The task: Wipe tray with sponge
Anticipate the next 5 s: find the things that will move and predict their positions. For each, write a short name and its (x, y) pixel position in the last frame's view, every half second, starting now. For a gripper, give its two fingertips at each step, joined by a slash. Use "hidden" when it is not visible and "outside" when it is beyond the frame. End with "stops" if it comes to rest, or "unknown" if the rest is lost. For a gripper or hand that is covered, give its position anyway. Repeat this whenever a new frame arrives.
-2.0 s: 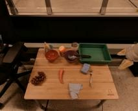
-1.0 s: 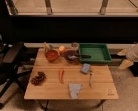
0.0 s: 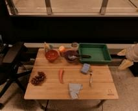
robot's right gripper: (120, 69)/(119, 55) (120, 69)/(119, 55) (110, 71)/(108, 58) (97, 69)/(97, 58) (97, 69)/(97, 58) (90, 68)/(89, 57) (87, 69)/(86, 58) (87, 69)/(86, 58) (86, 70)/(87, 59) (86, 71)/(88, 61) (86, 73)/(88, 64)

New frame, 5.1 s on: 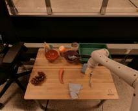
blue sponge: (85, 68) (86, 68) (86, 68) (87, 68) (88, 68) (90, 68) (95, 66) hidden hidden (100, 52) (97, 50)
robot's right gripper: (86, 74)/(88, 64) (86, 75)/(88, 66) (86, 73)/(87, 69) (87, 71)/(87, 71) (89, 71)/(89, 71) (91, 71)/(91, 70) (96, 69)/(96, 68) (104, 66)/(105, 65) (106, 60)/(106, 60) (99, 53)/(99, 53) (98, 52)/(98, 51)

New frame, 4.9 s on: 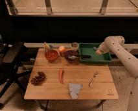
blue sponge: (97, 49) (97, 50) (96, 51) (97, 53) (102, 51) (97, 50) (96, 54) (97, 57) (97, 56) (96, 55) (91, 54)
robot's right gripper: (98, 52)/(98, 51) (97, 52)/(97, 52) (96, 52)/(97, 52) (98, 54)/(98, 54) (102, 53)/(102, 53) (97, 51)/(97, 51) (96, 55)/(97, 54) (98, 59)/(98, 58) (98, 58)/(98, 58) (99, 56)/(99, 55) (93, 55)/(93, 54)

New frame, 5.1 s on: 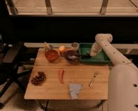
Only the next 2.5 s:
blue sponge: (90, 54) (93, 56) (98, 54) (95, 52) (96, 53) (100, 55)
robot's right gripper: (91, 55)/(91, 54) (94, 57)/(94, 56) (100, 55)/(100, 55) (97, 53)/(97, 52) (93, 54)/(93, 54) (100, 56)/(100, 56)

